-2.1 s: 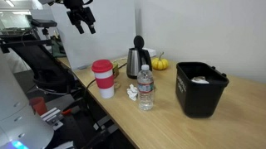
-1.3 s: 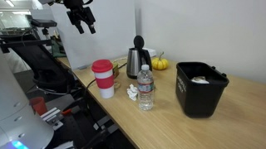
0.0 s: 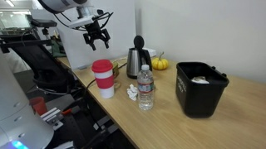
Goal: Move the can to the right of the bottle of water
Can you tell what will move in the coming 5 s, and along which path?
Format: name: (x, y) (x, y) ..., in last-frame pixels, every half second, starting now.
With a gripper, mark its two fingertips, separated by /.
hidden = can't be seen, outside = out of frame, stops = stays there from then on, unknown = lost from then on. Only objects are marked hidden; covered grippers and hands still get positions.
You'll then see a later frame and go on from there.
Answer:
Spam can: (111, 71) (111, 71) (111, 71) (111, 71) (111, 72) (111, 72) (111, 72) (110, 72) (110, 72) (109, 70) (111, 56)
gripper: (107, 48)/(95, 50) (110, 51)/(98, 53) (116, 61)/(105, 62) (115, 66)/(103, 66) (117, 65)/(105, 66) (117, 62)/(104, 64) (119, 66)/(106, 69) (118, 69)/(108, 71) (117, 70)/(109, 71) (113, 69)/(105, 70) (116, 54)/(108, 56)

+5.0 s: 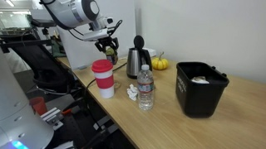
Spam can: (111, 56) (112, 41) (113, 27) (114, 21) (115, 21) (121, 29) (131, 52) (144, 80) (160, 101) (165, 112) (164, 115)
gripper: (116, 54)/(108, 56) (111, 43)/(103, 45) (115, 22)/(107, 24) (114, 12)/(109, 17) (113, 13)/(109, 17) (119, 25)/(119, 27) (123, 48)/(131, 47) (134, 82)/(145, 76) (152, 104)/(161, 95) (159, 113)/(165, 104) (159, 118)/(164, 109)

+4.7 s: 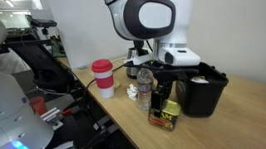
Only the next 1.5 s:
gripper: (158, 116)/(163, 107) (160, 119)/(164, 109) (158, 115)/(165, 101) (166, 90)/(170, 77)

